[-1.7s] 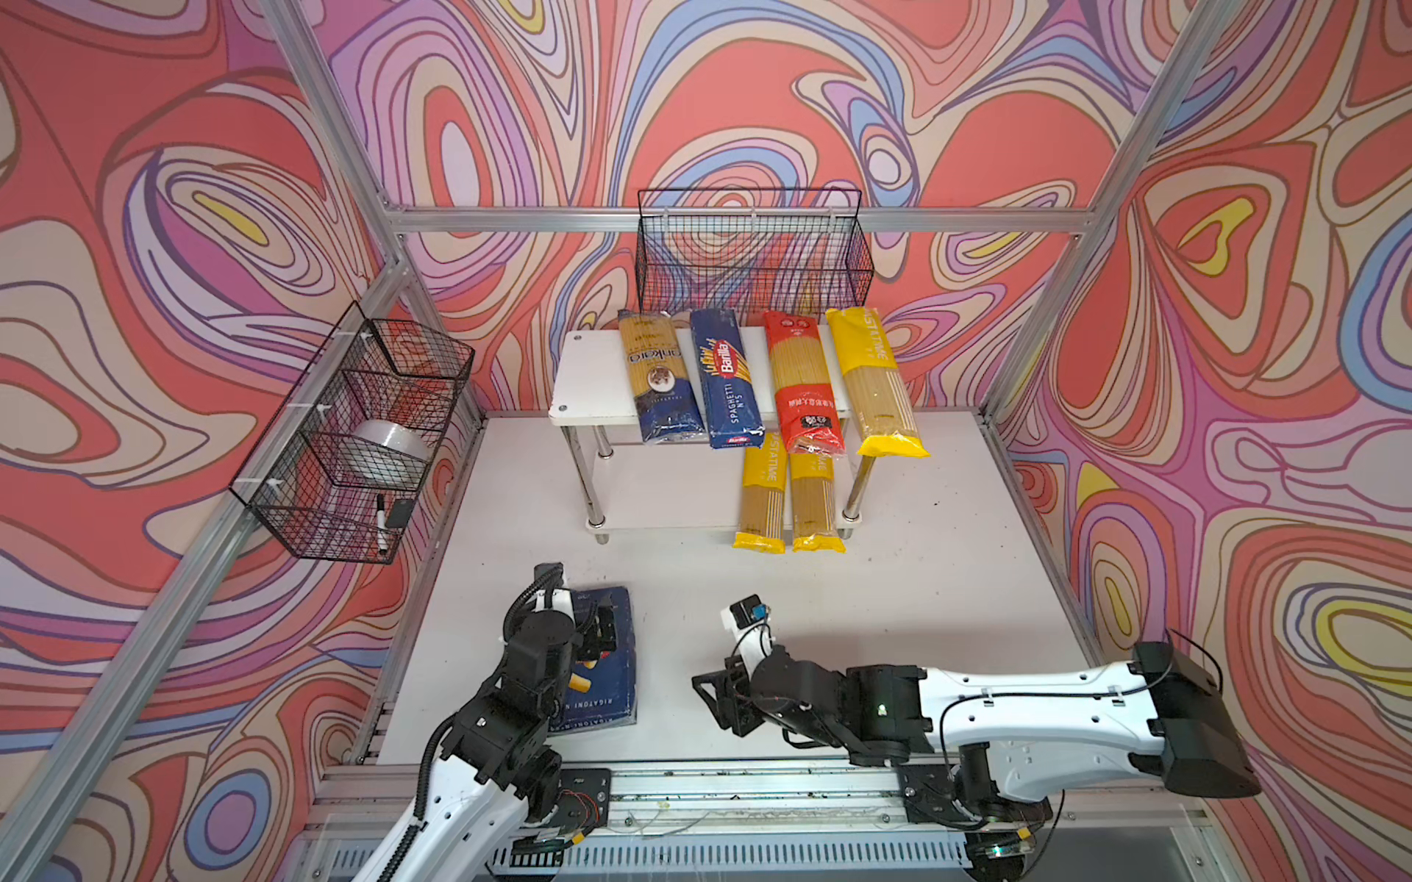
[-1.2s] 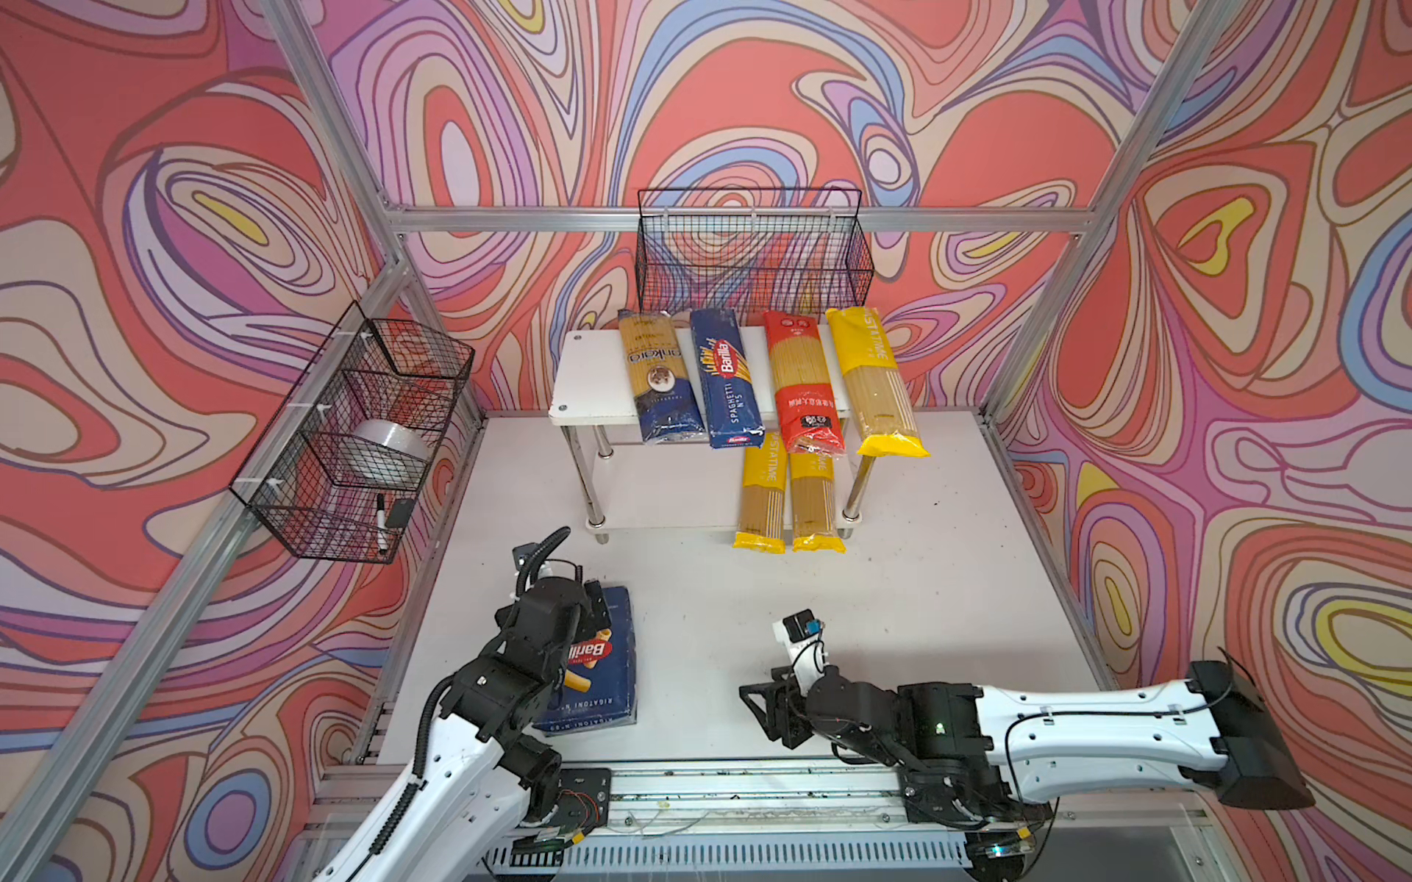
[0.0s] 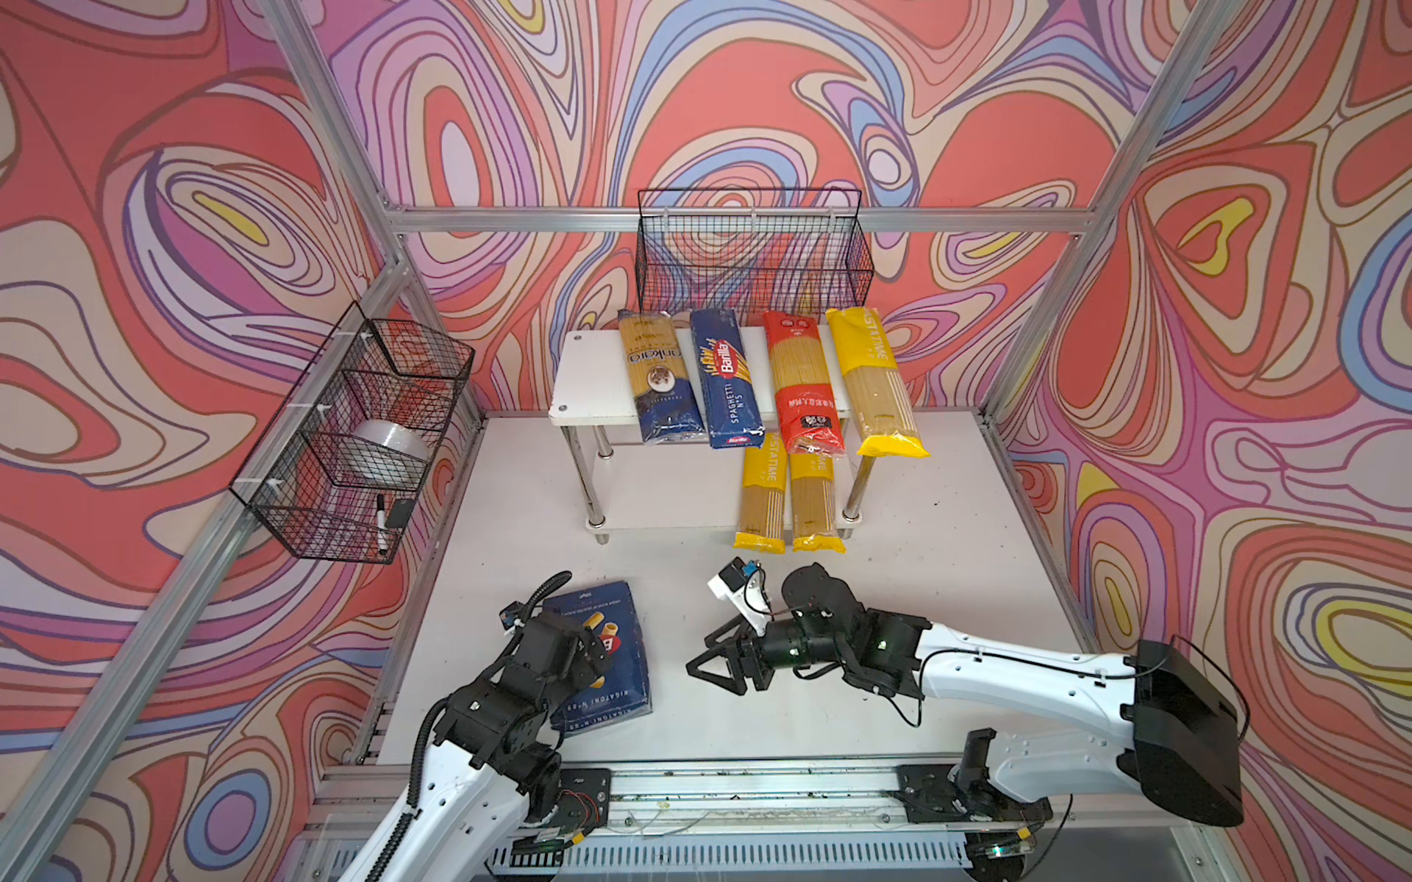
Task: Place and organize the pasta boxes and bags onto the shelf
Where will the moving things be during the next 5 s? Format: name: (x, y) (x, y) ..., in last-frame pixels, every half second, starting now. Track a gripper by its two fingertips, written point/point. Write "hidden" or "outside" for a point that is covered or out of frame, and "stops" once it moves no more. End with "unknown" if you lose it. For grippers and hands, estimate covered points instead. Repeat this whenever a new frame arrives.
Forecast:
blue Barilla pasta box: (593, 657) (630, 638) (644, 631) (644, 631) (644, 631) (644, 631) (644, 631) (646, 634) (656, 641) (665, 635) (667, 633)
robot's left gripper: (548, 680)/(600, 643) (592, 662)/(652, 645) (570, 634)/(634, 619) (543, 586)/(601, 569) (581, 584)/(633, 576) (577, 581)/(630, 573) (585, 566)/(637, 559) (591, 583)/(641, 575) (597, 614)/(643, 601) (605, 671)/(652, 655) (593, 668)/(641, 652)
robot's right gripper: (689, 669)/(705, 645) (735, 674)/(756, 657) (737, 668)/(758, 657) (717, 691)/(738, 683) (701, 681)/(724, 675) (696, 677)/(719, 673) (686, 681)/(709, 678) (671, 674)/(697, 671) (686, 664)/(717, 659) (679, 613)/(711, 609) (719, 632)/(750, 626)

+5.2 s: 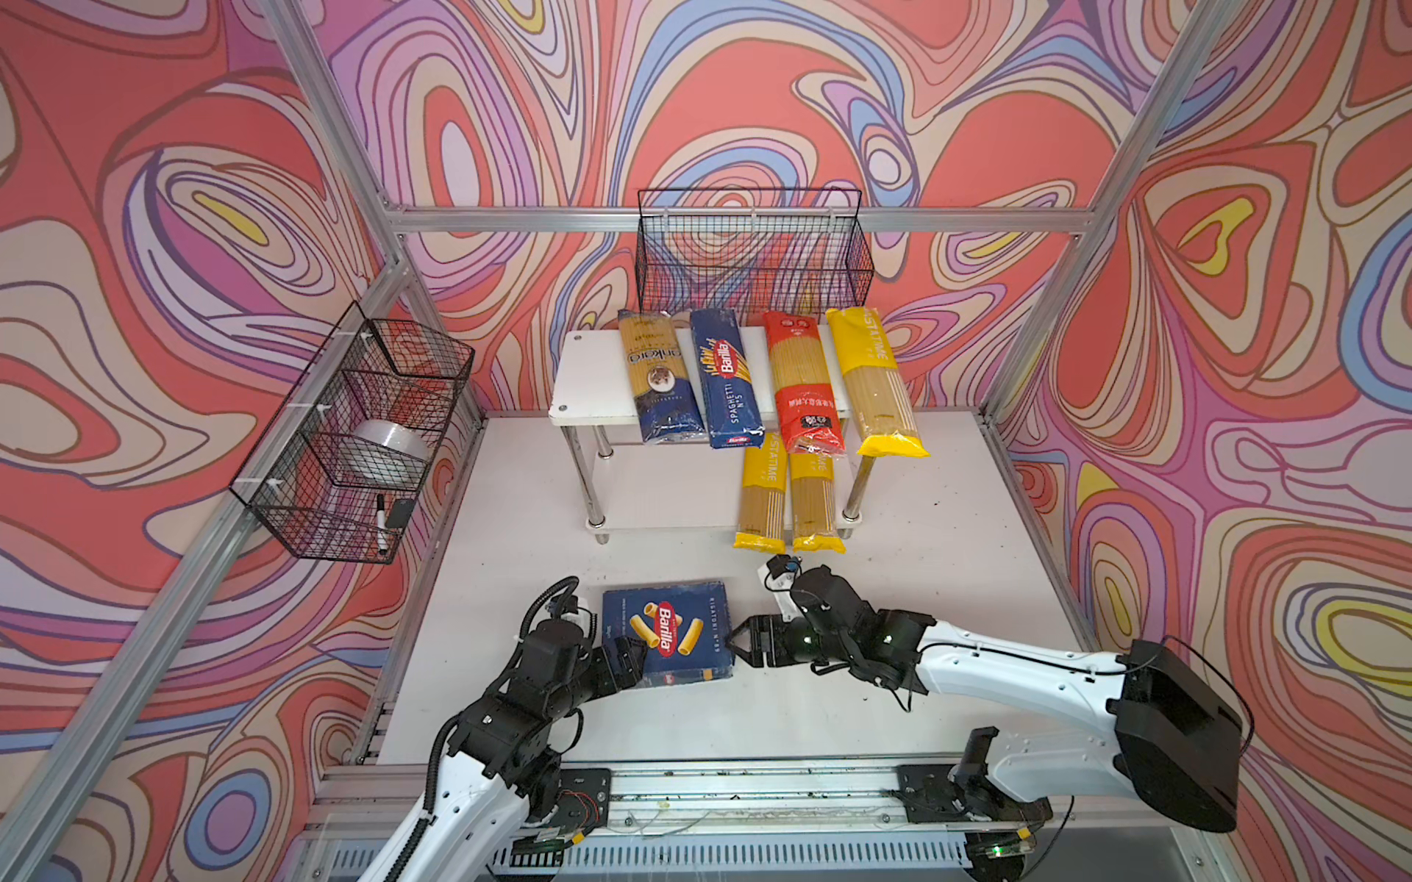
blue Barilla pasta box: (666, 633) (667, 633) (668, 632) (668, 630) (669, 628) (671, 622) (673, 609) (676, 587) (680, 569) (680, 548) (680, 530)
robot's left gripper: (596, 662)/(645, 646) (603, 651)/(651, 640) (609, 653)/(650, 644) (613, 651)/(655, 644) (614, 639)/(658, 632) (615, 630)/(660, 624) (617, 609)/(664, 605) (618, 598)/(668, 596) (622, 580)/(673, 579) (621, 555)/(675, 557) (622, 541)/(678, 543)
robot's right gripper: (725, 642)/(755, 639) (710, 647)/(738, 646) (705, 650)/(732, 650) (701, 653)/(728, 651) (697, 654)/(725, 650) (696, 630)/(726, 624) (697, 618)/(728, 610) (696, 595)/(728, 584) (696, 577)/(730, 566) (691, 554)/(726, 544) (690, 541)/(724, 533)

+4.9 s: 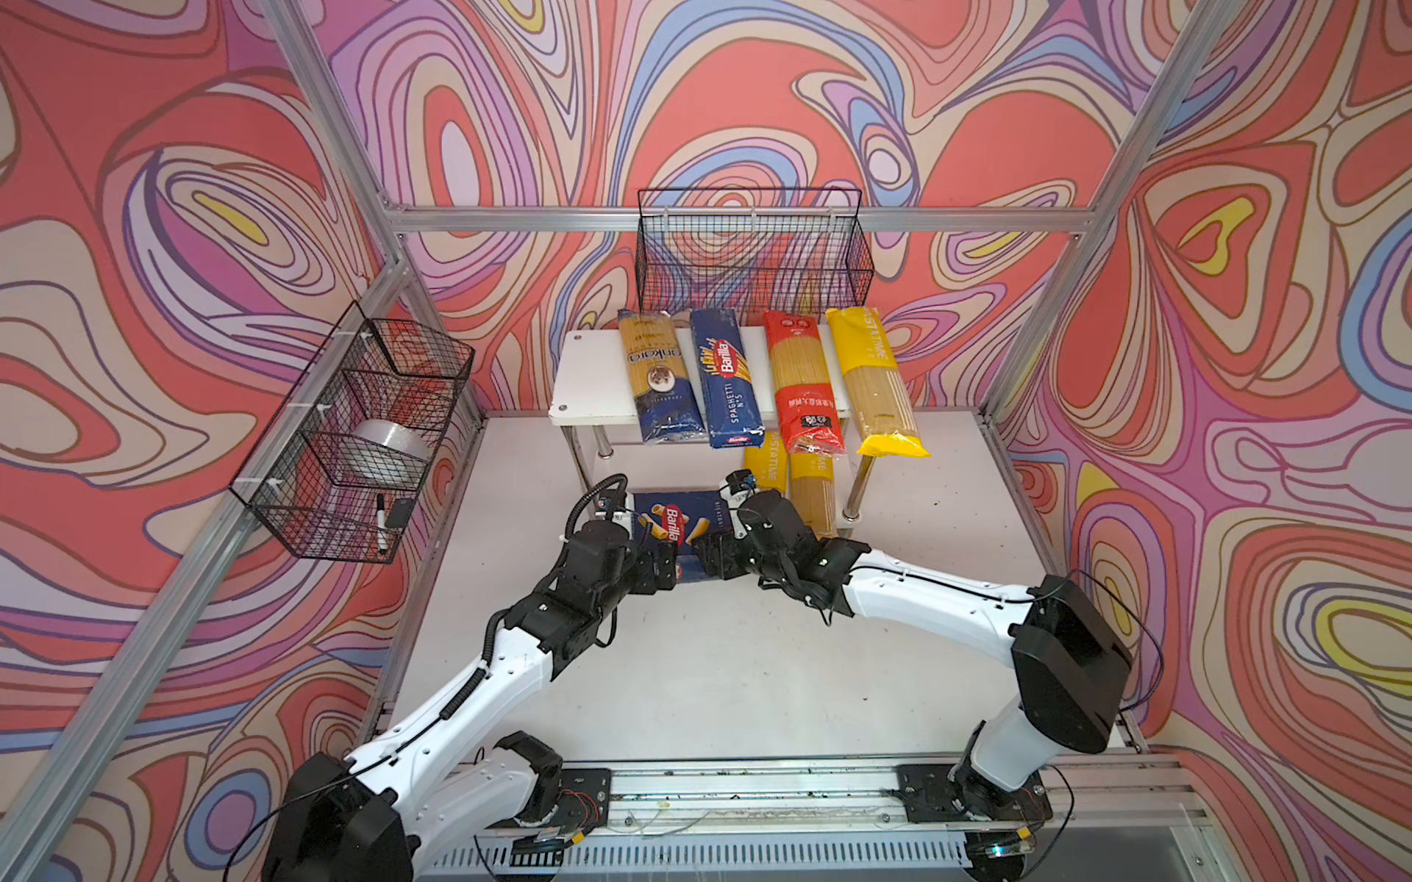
blue Barilla pasta box: (682, 534) (675, 516) (674, 504) (671, 503) (665, 508) (660, 512) (660, 511) (660, 510) (660, 493) stops
robot's left gripper: (622, 544)/(678, 546) (620, 525)/(677, 524) (613, 513)/(670, 509) (600, 510)/(658, 504) (571, 531)/(632, 522) (527, 595)/(591, 575) (517, 623)/(579, 599) (522, 626)/(584, 602) (525, 621)/(587, 600) (513, 606)/(576, 589) (513, 597)/(572, 584)
robot's right gripper: (690, 545)/(724, 536) (684, 519)/(718, 513) (678, 502)/(710, 499) (678, 494)/(711, 492) (691, 493)/(720, 489) (670, 582)/(692, 570) (625, 576)/(645, 563) (608, 565)/(628, 552) (612, 535)/(632, 525) (712, 554)/(743, 540) (927, 540)/(971, 554)

